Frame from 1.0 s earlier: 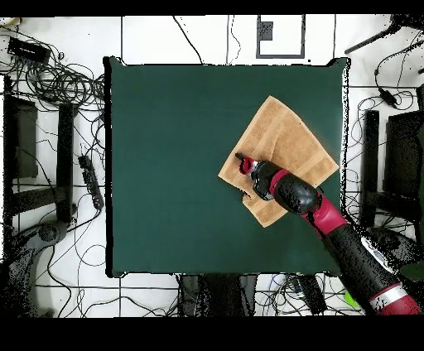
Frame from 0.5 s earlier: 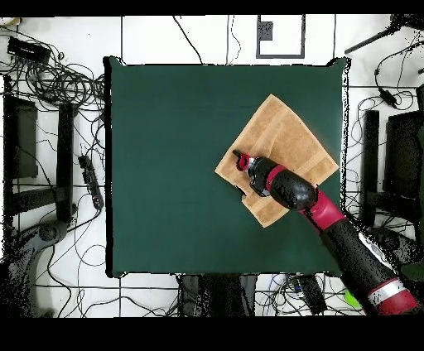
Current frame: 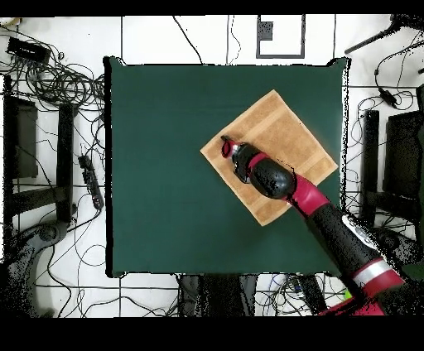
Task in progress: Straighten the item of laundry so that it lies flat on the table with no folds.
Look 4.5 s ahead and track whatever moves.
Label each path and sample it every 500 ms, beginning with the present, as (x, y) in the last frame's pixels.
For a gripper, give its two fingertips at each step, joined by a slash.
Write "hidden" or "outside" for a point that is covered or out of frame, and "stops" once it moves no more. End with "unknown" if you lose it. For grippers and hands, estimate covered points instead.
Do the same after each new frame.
tan towel: (268, 158) (257, 146) (253, 141) (252, 140) stops
gripper: (224, 136)/(224, 136) (215, 119)/(215, 119) (212, 111)/(212, 111) (212, 108)/(212, 108) (208, 105)/(208, 105) (180, 129)/(180, 129) (193, 121)/(193, 121) (253, 106)/(253, 106) (275, 116)/(275, 116) (281, 125)/(281, 125)

